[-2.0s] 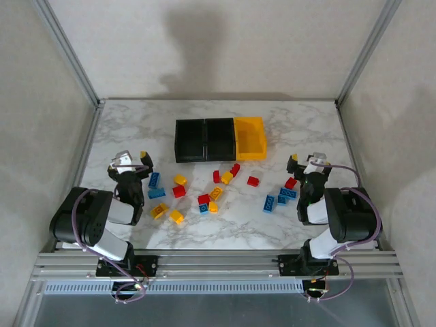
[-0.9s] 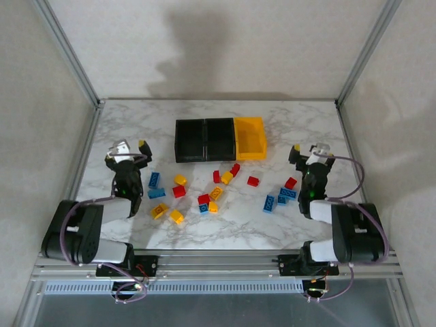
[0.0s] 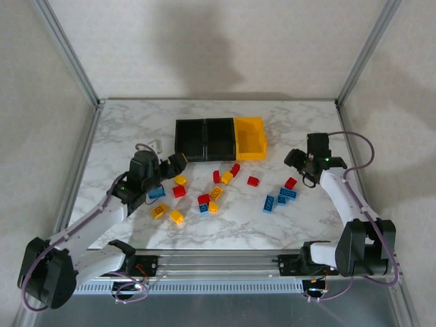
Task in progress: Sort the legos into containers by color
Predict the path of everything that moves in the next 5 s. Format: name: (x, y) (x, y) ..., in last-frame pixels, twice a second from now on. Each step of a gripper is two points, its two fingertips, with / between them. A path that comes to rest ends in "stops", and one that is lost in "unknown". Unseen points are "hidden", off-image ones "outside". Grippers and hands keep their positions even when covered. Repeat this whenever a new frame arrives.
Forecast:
red lego brick: (291, 183) (291, 183) (291, 183) hidden hidden hidden hidden (245, 144) stops
long blue lego brick: hidden hidden hidden hidden hidden hidden hidden hidden (154, 180) (154, 180) (165, 174)
robot's left gripper: (169, 163)/(183, 157) (181, 175)/(195, 170) (185, 180)/(199, 176) (185, 181)/(200, 176) (180, 181)/(194, 174) (173, 183)/(187, 176) (171, 184)/(185, 176) (156, 183)/(172, 174) (140, 180)/(160, 174) (149, 180)/(159, 178) (150, 173)/(156, 171)
robot's right gripper: (291, 161)/(307, 171) (287, 180)/(299, 187) (290, 182)/(296, 185) (280, 155)/(286, 158) (248, 139)/(254, 141) (245, 137)/(253, 140) (246, 134)/(257, 137) (246, 151)/(259, 154) (246, 168)/(258, 169) stops

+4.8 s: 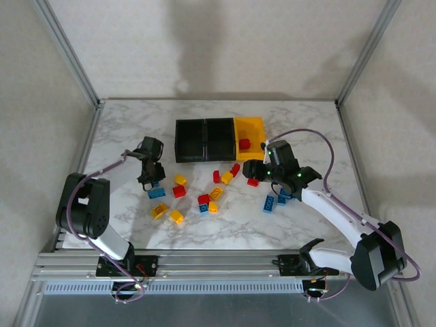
long blue lego brick: (155, 179) (179, 165) (204, 151) (224, 140) hidden hidden (223, 144) stops
robot's left gripper: (151, 178)/(157, 176) (160, 161)/(165, 160) (202, 140)/(208, 139) (221, 138)/(227, 137) (218, 140)/(228, 139) (221, 139)/(233, 138) (183, 166)/(198, 162) (166, 181)/(182, 172) (174, 178)/(187, 171) (177, 179)/(187, 174) (183, 174)/(188, 171)
robot's right gripper: (245, 168)/(257, 169) (244, 169)/(255, 170) (244, 170)/(255, 171) (250, 174)/(261, 175) (251, 174)/(263, 176) (251, 175)/(264, 176) (232, 182)/(245, 180) (218, 185)/(231, 181) (220, 183)/(234, 178) stops

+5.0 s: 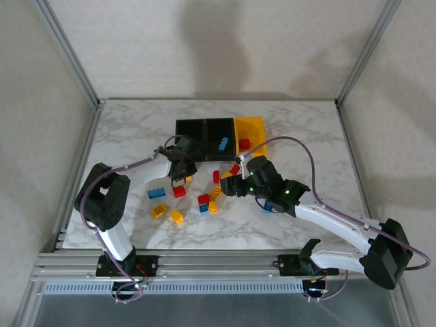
yellow lego brick: (186, 177) (189, 140) (190, 147) stops
red lego brick: hidden hidden hidden hidden (253, 181) (253, 181) (253, 181) hidden hidden (250, 132) (248, 134)
robot's left gripper: (183, 173)/(188, 171) (184, 136)/(190, 134) (184, 144)/(193, 141) (184, 138)/(195, 134) (189, 154)/(202, 151) (196, 189)/(210, 187) (198, 190)/(212, 188) (198, 190)/(212, 188) (198, 188)/(212, 185) stops
robot's right gripper: (222, 182)/(235, 178) (222, 182)/(236, 178) (224, 181)/(237, 177) (228, 180)/(243, 177) (250, 170)/(269, 175) (248, 175)/(266, 180) (247, 177)/(263, 182) (248, 179)/(257, 182) (248, 152)/(255, 154) (248, 130)/(255, 132) (244, 129)/(255, 132)

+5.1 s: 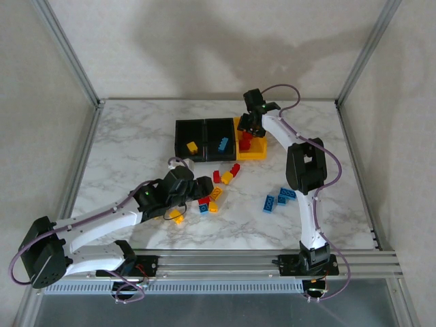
red lego brick: (217, 176) (217, 176) (217, 176) (216, 176) (217, 172) (225, 159) hidden (245, 139) stops
robot's left gripper: (196, 186)/(210, 183) (194, 184)/(207, 180) (178, 186)/(189, 180) (175, 189)/(186, 182) (176, 190)/(186, 183) (183, 187)/(194, 180) (193, 185)/(204, 180) (192, 185)/(204, 179) (191, 185)/(202, 179) (198, 185)/(211, 182) (207, 194)/(222, 195)
robot's right gripper: (244, 128)/(256, 132) (246, 124)/(259, 128) (221, 161)/(233, 161) (212, 171)/(222, 170) (211, 172)/(216, 171) (231, 145)/(235, 145) (246, 122)/(250, 122) (241, 126)/(247, 128) (242, 124)/(252, 126) (257, 156)/(271, 160) (260, 198)/(276, 204)

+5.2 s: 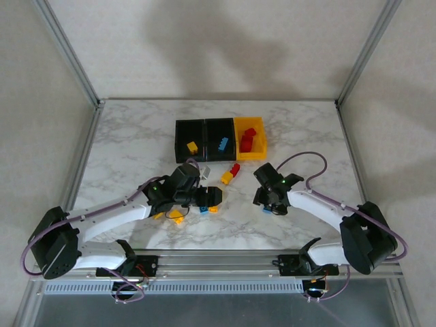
long blue lego brick: (269, 204) (266, 202) hidden (219, 139) (218, 140) (214, 140) stops
robot's left gripper: (207, 196)/(221, 196) (206, 195)/(220, 194) (181, 177)/(193, 171) (175, 180)/(188, 173) (173, 183)/(185, 176) (175, 184)/(187, 176) (204, 190)/(218, 188) (223, 197)/(237, 197) (224, 198)/(238, 198) (221, 194)/(235, 193) (182, 174)/(195, 168)
robot's right gripper: (260, 201)/(275, 207) (259, 201)/(266, 203) (226, 156)/(233, 157) (215, 136)/(221, 137) (214, 137)/(223, 139) (212, 136)/(224, 137) (242, 164)/(258, 165) (271, 193)/(288, 198) (273, 198)/(286, 203) (266, 191)/(273, 192) (230, 150)/(237, 151)

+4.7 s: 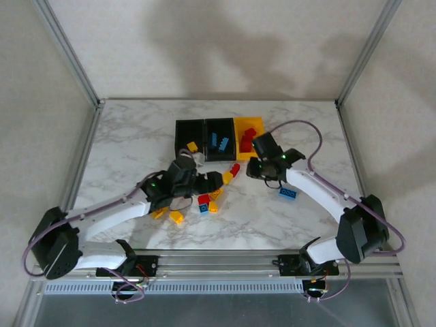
long blue lego brick: (287, 193) (287, 193) hidden hidden (287, 193) (287, 193) (286, 192) (277, 178) (237, 145) (221, 139) (215, 148)
robot's left gripper: (208, 182)/(222, 179) (174, 173)/(187, 166) (172, 175)/(185, 168) (179, 178)/(192, 171) (204, 183)/(218, 179) (218, 187)/(232, 186) (218, 187)/(232, 186) (208, 178)/(223, 175) (191, 171)/(205, 165) (186, 170)/(200, 165) (184, 172)/(198, 166)
robot's right gripper: (252, 171)/(259, 173) (221, 141)/(228, 142) (213, 135)/(224, 136) (221, 136)/(237, 138) (264, 164)/(287, 171) (277, 184)/(300, 194) (277, 188)/(296, 196) (271, 174)/(284, 179) (232, 142)/(245, 145) (215, 134)/(228, 136) (210, 136)/(227, 139)

